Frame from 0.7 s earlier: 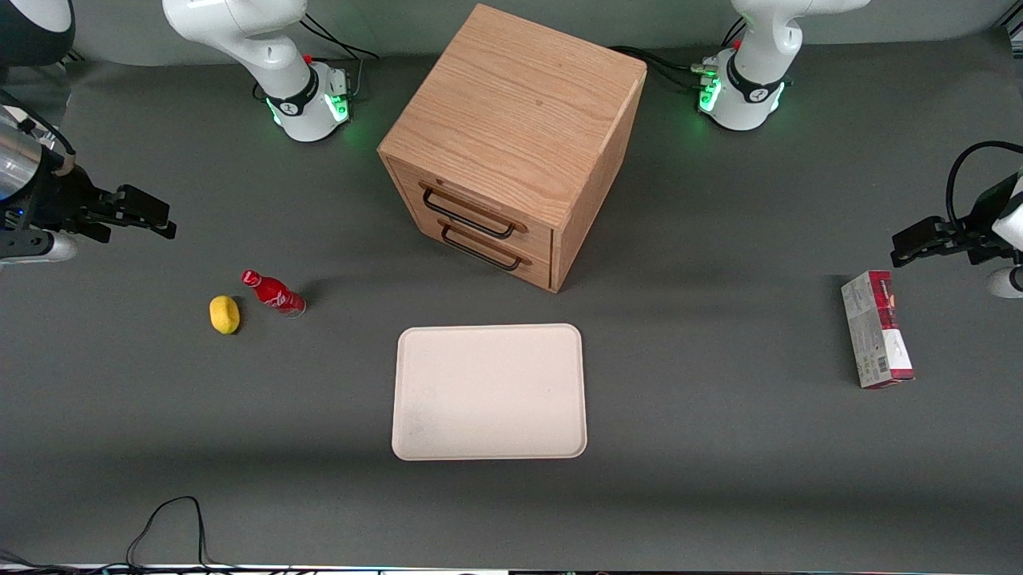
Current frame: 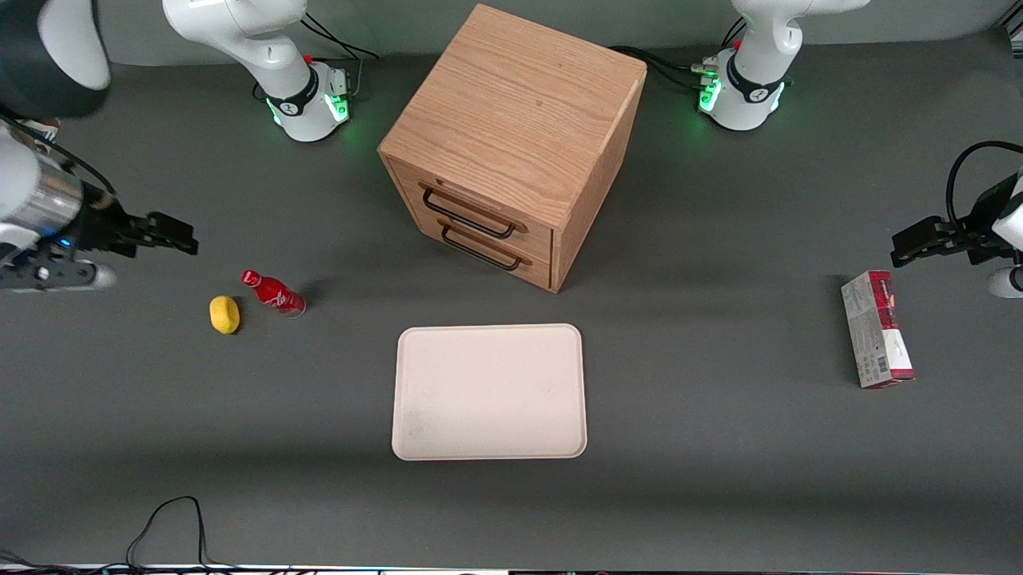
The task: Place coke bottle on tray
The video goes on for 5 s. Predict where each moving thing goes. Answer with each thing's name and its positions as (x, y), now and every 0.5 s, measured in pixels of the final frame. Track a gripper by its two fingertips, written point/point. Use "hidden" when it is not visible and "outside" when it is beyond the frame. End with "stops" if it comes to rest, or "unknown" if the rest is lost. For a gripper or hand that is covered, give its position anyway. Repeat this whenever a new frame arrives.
red coke bottle: (275, 294) (275, 294) (275, 294) (277, 294) (264, 301) (239, 308) (317, 346) (394, 387) (411, 415) stops
gripper: (138, 251)/(194, 249) (221, 288)/(266, 286) (239, 283)/(282, 281) (255, 284)/(272, 283) (246, 291)/(261, 290) (195, 293)/(215, 290) (278, 333)/(298, 327) (380, 382)/(398, 374) (393, 411)/(409, 403) (395, 411)/(411, 404) (385, 421)/(429, 401)

